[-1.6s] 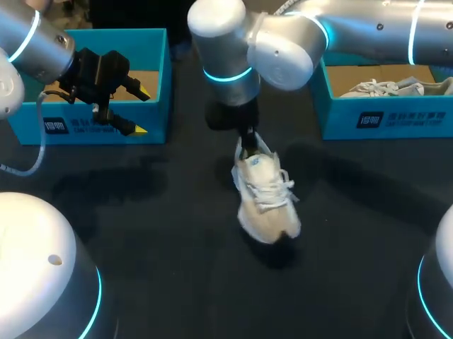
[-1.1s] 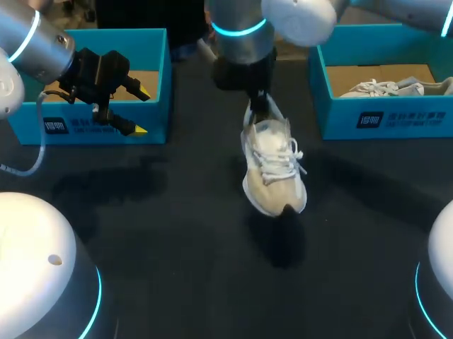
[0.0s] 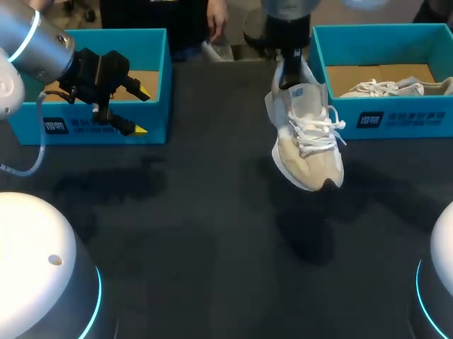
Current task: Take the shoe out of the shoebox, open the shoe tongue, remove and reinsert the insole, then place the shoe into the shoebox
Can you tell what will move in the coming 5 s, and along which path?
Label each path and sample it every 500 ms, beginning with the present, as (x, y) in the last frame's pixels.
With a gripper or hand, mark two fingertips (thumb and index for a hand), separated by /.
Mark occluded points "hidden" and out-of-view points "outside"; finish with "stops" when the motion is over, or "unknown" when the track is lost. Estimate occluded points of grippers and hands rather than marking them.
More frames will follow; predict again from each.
white and beige sneaker: (306, 127) (312, 124) (329, 115) (389, 85) (418, 71) (418, 71) (425, 54) (435, 42) (438, 37) (438, 36) (428, 36)
human hand on the right: (211, 30)/(214, 41) (207, 32)/(210, 43) (203, 33)/(206, 45) (199, 34)/(203, 45) (207, 34)/(211, 45) (311, 42)/(327, 35) (343, 47)/(379, 42) (268, 21)/(292, 16) (227, 36)/(243, 48) (210, 37)/(222, 56) (209, 35)/(221, 54)
robot's right gripper: (294, 75)/(294, 70) (294, 75)/(294, 70) (316, 65)/(316, 60) (369, 39)/(368, 34) (399, 29)/(398, 25) (399, 28)/(399, 24) (409, 11)/(409, 7) (424, 1)/outside outside outside outside

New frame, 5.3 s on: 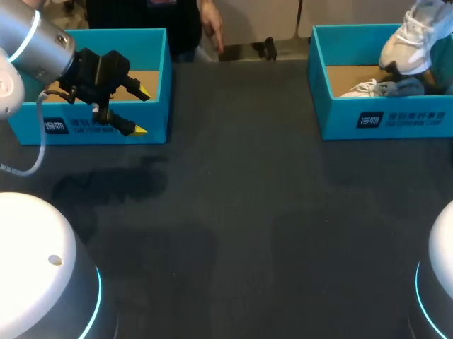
white and beige sneaker: (418, 35) (403, 18) (400, 18) (397, 17) (394, 20) (390, 32) (387, 45) (386, 52) (386, 59) (385, 63) (386, 64)
human hand on the right: (208, 36)/(221, 54) (209, 36)/(222, 54) (208, 37)/(220, 54) (208, 37)/(219, 55) (206, 36)/(215, 54) (198, 30)/(203, 48) (190, 23)/(192, 41) (175, 31)/(180, 49) (175, 30)/(182, 46) (228, 1)/(233, 6) outside
robot's right gripper: outside outside outside outside (452, 10)/outside (450, 27)/outside (441, 37)/(446, 36) (438, 48)/(443, 48) (437, 59)/(442, 58) (433, 66)/(438, 66) (430, 63)/(441, 63)

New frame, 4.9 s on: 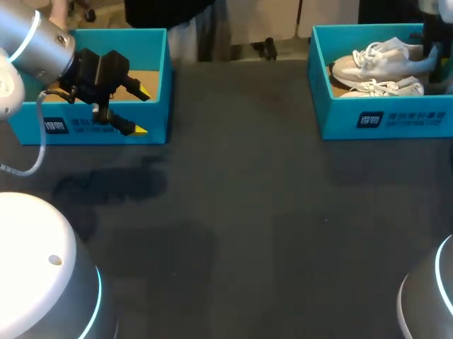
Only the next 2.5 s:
robot's left gripper: (147, 101)/(144, 132) (147, 101)/(144, 132) (147, 101)/(144, 132) (147, 101)/(144, 132) (153, 77)/(160, 104) (150, 63)/(173, 80)
robot's right gripper: (431, 64)/(441, 64) (425, 60)/(444, 60) (419, 50)/(452, 50) (418, 33)/(452, 33) (424, 29)/outside (423, 39)/outside

